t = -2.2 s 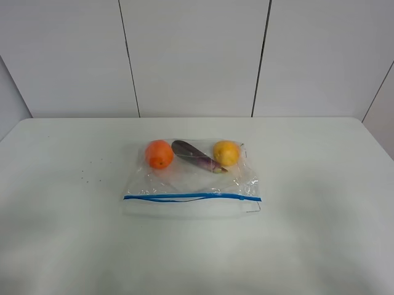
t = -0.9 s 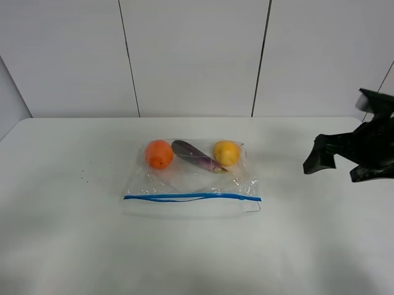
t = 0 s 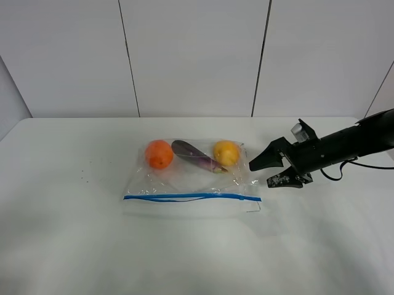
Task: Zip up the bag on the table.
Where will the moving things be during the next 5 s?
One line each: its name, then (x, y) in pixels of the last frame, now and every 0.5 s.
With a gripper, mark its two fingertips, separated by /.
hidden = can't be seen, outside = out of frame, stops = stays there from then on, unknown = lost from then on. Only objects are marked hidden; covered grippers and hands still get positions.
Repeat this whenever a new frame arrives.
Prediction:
clear zip bag with blue zipper: (192, 171) (192, 171) (192, 171) (190, 166) (190, 159) (191, 151) (193, 146) (189, 149) stops
orange: (159, 154) (159, 154) (159, 154) (159, 149) (162, 144) (168, 139) stops
purple eggplant: (197, 156) (197, 156) (197, 156) (196, 154) (197, 151) (199, 147) (201, 150) (199, 152) stops
yellow pear: (227, 153) (227, 153) (227, 153) (226, 153) (228, 152) (232, 151) (236, 155) (233, 159) stops
left gripper: outside outside outside outside outside outside outside outside (23, 138)/(0, 175) (78, 140)/(54, 173) (178, 145)/(152, 169)
right gripper: (250, 168)/(268, 184) (243, 176)/(259, 189) (237, 184)/(251, 194) (240, 184)/(242, 189) (237, 175)/(239, 180) (237, 159)/(238, 164) (236, 145)/(237, 150) (228, 148)/(229, 154) stops

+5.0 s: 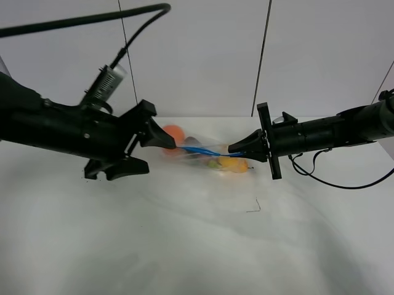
clear zip bag with blue zipper: (189, 149) (189, 149) (189, 149) (189, 149) (190, 149) (190, 149) (189, 150) (188, 151) (184, 153) (181, 153) (179, 154)
orange: (171, 139) (171, 139) (171, 139) (172, 139) (172, 140) (172, 140) (171, 140) (169, 140) (162, 144) (160, 145) (158, 147)
purple eggplant: (199, 152) (199, 152) (199, 152) (199, 152) (199, 152) (199, 152) (199, 152) (197, 153) (192, 153) (190, 154) (188, 155)
yellow pear: (233, 159) (233, 159) (233, 159) (233, 159) (233, 159) (233, 159) (233, 159) (232, 159) (227, 158) stops
left gripper: (175, 145)/(149, 168) (203, 144)/(183, 172) (231, 143)/(218, 176) (227, 149)/(219, 172) (223, 155)/(220, 168) (221, 155)/(219, 164) (210, 153)/(208, 158) (167, 146)/(166, 151) (125, 143)/(122, 149) (113, 135)/(105, 149) (102, 127)/(87, 150)

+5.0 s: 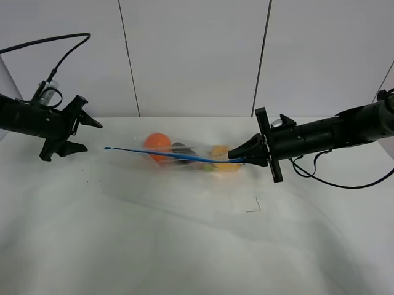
clear zip bag with blue zipper: (179, 154) (179, 154) (179, 154) (179, 154) (179, 154) (179, 154) (179, 154) (180, 154) (180, 164) (180, 175) (180, 181)
orange: (158, 147) (158, 147) (158, 147) (158, 147) (158, 147) (158, 147) (158, 147) (158, 147) (156, 150) (155, 153) (154, 154)
purple eggplant: (188, 155) (188, 155) (188, 155) (188, 155) (188, 155) (188, 155) (188, 155) (188, 155) (189, 159) (189, 163) (190, 165)
yellow pear: (225, 159) (225, 159) (225, 159) (225, 159) (225, 159) (225, 159) (225, 159) (225, 159) (224, 162) (223, 166) (223, 168)
left gripper: (102, 127)/(87, 150) (77, 135)/(49, 140) (57, 153)/(26, 151) (38, 179)/(10, 176) (26, 197)/(0, 194) outside outside outside outside outside outside
right gripper: (228, 154)/(230, 159) (228, 154)/(230, 159) (228, 154)/(230, 159) (228, 154)/(230, 159) (228, 154)/(230, 159) (228, 154)/(230, 159) (228, 154)/(230, 159) (228, 154)/(230, 160) (251, 149)/(267, 153) (276, 143)/(306, 146) (304, 155)/(339, 157)

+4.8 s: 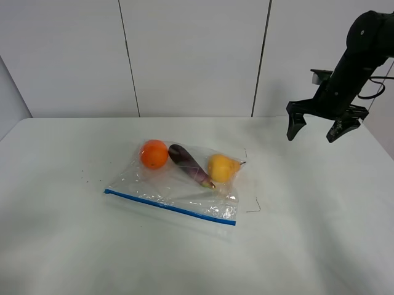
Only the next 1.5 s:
right gripper: (290, 140)/(330, 142) (326, 176)/(353, 179) (363, 213)/(376, 216) (392, 242)/(393, 246)

